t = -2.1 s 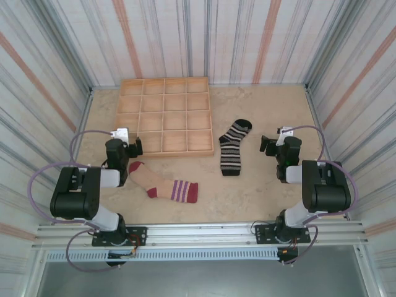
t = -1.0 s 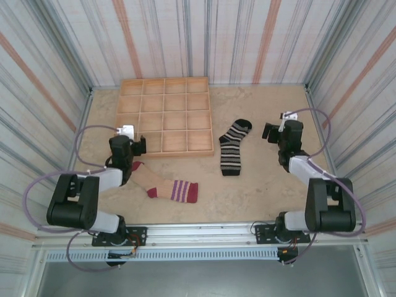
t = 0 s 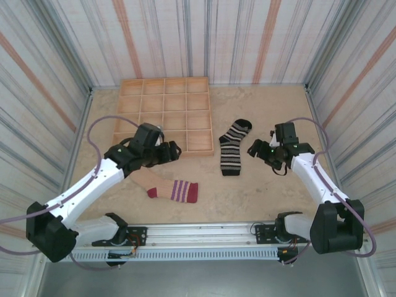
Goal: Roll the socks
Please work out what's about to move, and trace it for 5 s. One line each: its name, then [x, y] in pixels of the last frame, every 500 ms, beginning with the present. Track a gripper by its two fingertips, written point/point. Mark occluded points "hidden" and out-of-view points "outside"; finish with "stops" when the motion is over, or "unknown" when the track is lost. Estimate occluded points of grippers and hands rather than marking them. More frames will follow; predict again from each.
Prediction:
black and grey striped sock: [233, 146] [233, 146] [233, 146] [233, 146] [233, 146] [230, 149] [226, 153] [225, 156] [225, 156] stops
robot's left gripper: [163, 156]/[180, 151] [202, 172]/[212, 168] [218, 175]/[224, 172] [220, 173]/[226, 170] [222, 172]/[225, 170] [223, 170]/[223, 170] [210, 173]/[210, 173] [200, 184]/[208, 182] [205, 181]/[209, 179] [208, 174]/[208, 174] [206, 175]/[206, 175]
robot's right gripper: [249, 151]/[265, 160] [247, 159]/[260, 167] [247, 160]/[259, 168] [248, 161]/[260, 170] [250, 161]/[262, 169] [249, 167]/[261, 171] [229, 176]/[242, 172] [218, 179]/[230, 172] [219, 180]/[231, 172] [217, 183]/[227, 176] [212, 185]/[221, 177]

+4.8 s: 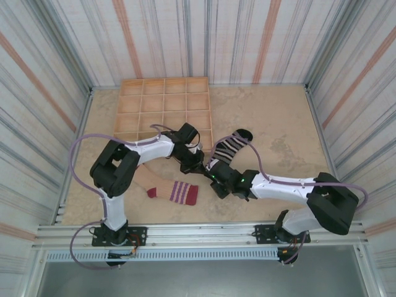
robot's left gripper: [206, 173]/[206, 173] [206, 175]/[206, 175] [206, 175]/[206, 174] [200, 174]/[209, 170] [200, 177]/[209, 173] [202, 177]/[211, 175] [206, 172]/[212, 171] [204, 172]/[210, 170] [204, 169]/[210, 166] stops
robot's right gripper: [214, 186]/[223, 179] [212, 183]/[218, 176] [213, 182]/[216, 179] [216, 181]/[216, 181] [219, 179]/[219, 179] [219, 178]/[220, 178] [216, 175]/[216, 175] [215, 174]/[215, 174] [214, 174]/[215, 174] [213, 172]/[213, 172] [213, 171]/[213, 171]

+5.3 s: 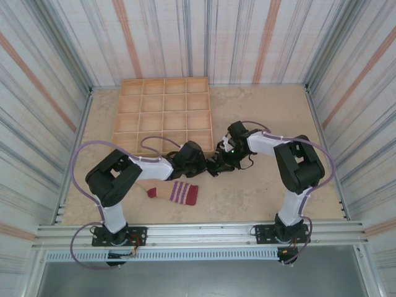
black and grey striped sock: [228, 152] [229, 157] [231, 163] [230, 163] [230, 163] [231, 163] [233, 162] [236, 162] [239, 164] [242, 166] [245, 168]
robot's left gripper: [206, 166]/[207, 166] [204, 175]/[204, 174] [202, 177]/[202, 176] [203, 176]/[204, 176] [203, 175]/[204, 175] [203, 175]/[204, 175] [198, 177]/[208, 169] [198, 171]/[207, 164] [202, 172]/[210, 167] [207, 173]/[214, 169] [212, 172]/[219, 170]
robot's right gripper: [213, 170]/[216, 171] [211, 173]/[221, 169] [206, 184]/[213, 175] [204, 185]/[210, 177] [208, 186]/[213, 179] [210, 184]/[212, 181] [211, 179]/[212, 178] [214, 179]/[214, 179] [219, 179]/[220, 179] [222, 180]/[222, 181] [226, 182]/[226, 182]

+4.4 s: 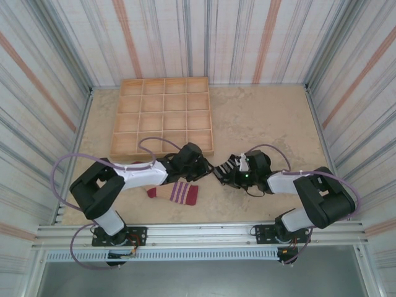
black and grey striped sock: [241, 165] [244, 167] [246, 169] [247, 169] [248, 169] [248, 168] [243, 166] [233, 163] [228, 164] [226, 167] [226, 169]
robot's left gripper: [206, 172]/[213, 169] [212, 171]/[219, 169] [214, 175]/[220, 173] [219, 174]/[225, 172] [224, 173]/[228, 172] [225, 171]/[225, 171] [216, 169]/[216, 169] [209, 173]/[209, 172] [205, 179]/[206, 179] [203, 179]/[204, 179] [203, 181]/[203, 181]
robot's right gripper: [222, 180]/[222, 180] [225, 181]/[226, 182] [229, 182]/[229, 183] [229, 182]/[229, 183] [229, 182]/[229, 182] [228, 179]/[230, 182] [232, 174]/[240, 182] [233, 164]/[238, 169] [228, 159]/[238, 163] [218, 183]/[229, 176] [210, 194]/[219, 184]

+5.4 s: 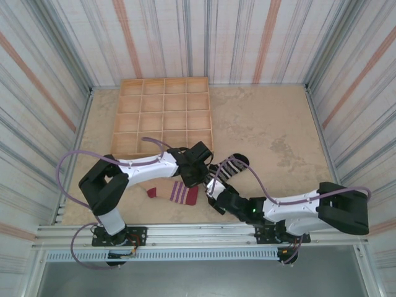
black and grey striped sock: [225, 170] [226, 171] [227, 172] [229, 172] [231, 172] [234, 171] [238, 171] [240, 171] stops
robot's left gripper: [203, 181]/[204, 180] [204, 182]/[204, 182] [203, 182]/[203, 182] [204, 177]/[205, 177] [200, 177]/[207, 173] [196, 177]/[207, 172] [205, 176]/[213, 172] [212, 176]/[219, 172] [214, 177]/[220, 173] [216, 176]/[222, 172] [220, 175]/[224, 172]
robot's right gripper: [208, 195]/[216, 185] [205, 194]/[211, 185] [205, 191]/[210, 185] [206, 187]/[208, 185] [208, 184]/[210, 182] [213, 181]/[214, 180] [221, 180]/[222, 181] [224, 180]/[224, 181] stops

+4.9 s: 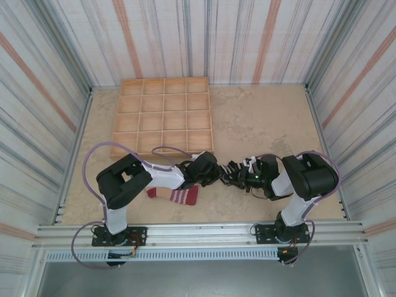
black and grey striped sock: [243, 171] [241, 171] [239, 171] [234, 171] [227, 171] [219, 171] [219, 172] [221, 174] [223, 176] stops
robot's left gripper: [219, 175]/[224, 172] [221, 173]/[223, 172] [218, 172]/[220, 171] [214, 173]/[216, 172] [207, 178]/[209, 177] [197, 184]/[199, 183] [199, 183]/[201, 181] [202, 183]/[204, 182] stops
robot's right gripper: [225, 178]/[226, 179] [226, 177]/[227, 179] [231, 171]/[237, 178] [232, 170]/[238, 176] [221, 164]/[227, 168] [216, 171]/[225, 171] [216, 193]/[225, 186] [209, 195]/[217, 186] [206, 195]/[212, 186] [206, 193]/[212, 185] [209, 189]/[210, 188]

